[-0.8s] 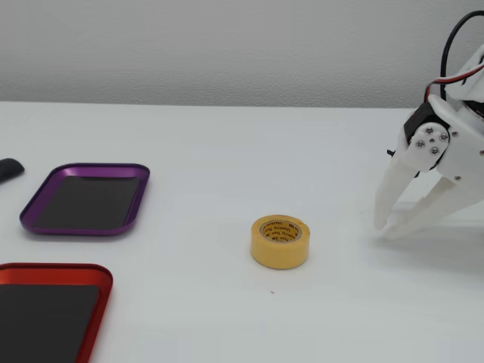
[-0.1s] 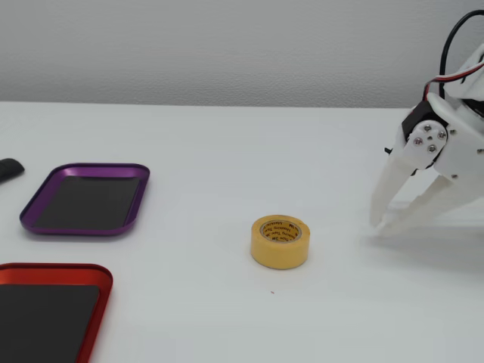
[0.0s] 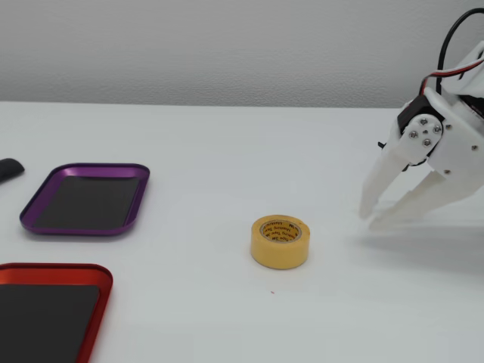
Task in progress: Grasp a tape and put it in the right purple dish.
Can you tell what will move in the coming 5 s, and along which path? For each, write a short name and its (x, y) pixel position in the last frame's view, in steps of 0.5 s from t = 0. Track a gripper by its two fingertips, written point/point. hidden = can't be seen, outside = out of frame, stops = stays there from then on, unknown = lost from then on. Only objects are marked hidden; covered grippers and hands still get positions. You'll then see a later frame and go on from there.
yellow tape roll: (280, 242) (280, 242) (280, 242) (280, 242) (280, 242) (283, 243) (310, 245) (272, 183) (216, 106) (165, 139) (114, 173)
white robot gripper: (363, 217)/(371, 228) (338, 139)/(355, 159) (321, 171)/(354, 185) (303, 202)/(352, 211) (286, 234)/(351, 237) (285, 246)/(348, 251) (319, 250)/(348, 255) (278, 187)/(292, 202) (216, 109)/(224, 137) (176, 121)/(186, 143) (137, 134)/(149, 148)

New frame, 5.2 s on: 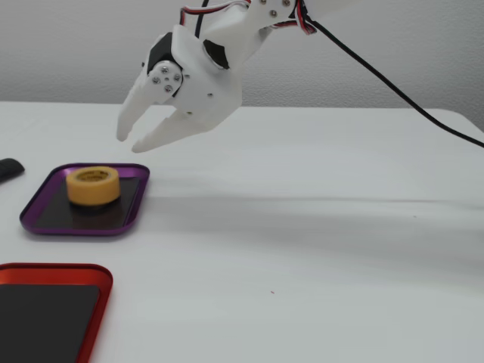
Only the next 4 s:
yellow tape roll: (93, 186) (79, 178) stops
white robot gripper: (121, 139)/(134, 150) (126, 136)/(159, 152) outside (295, 118)/(340, 155) (313, 172)/(354, 206) (350, 207)/(370, 227) (375, 227)/(383, 237) (377, 230)/(385, 240) (380, 240)/(389, 250)

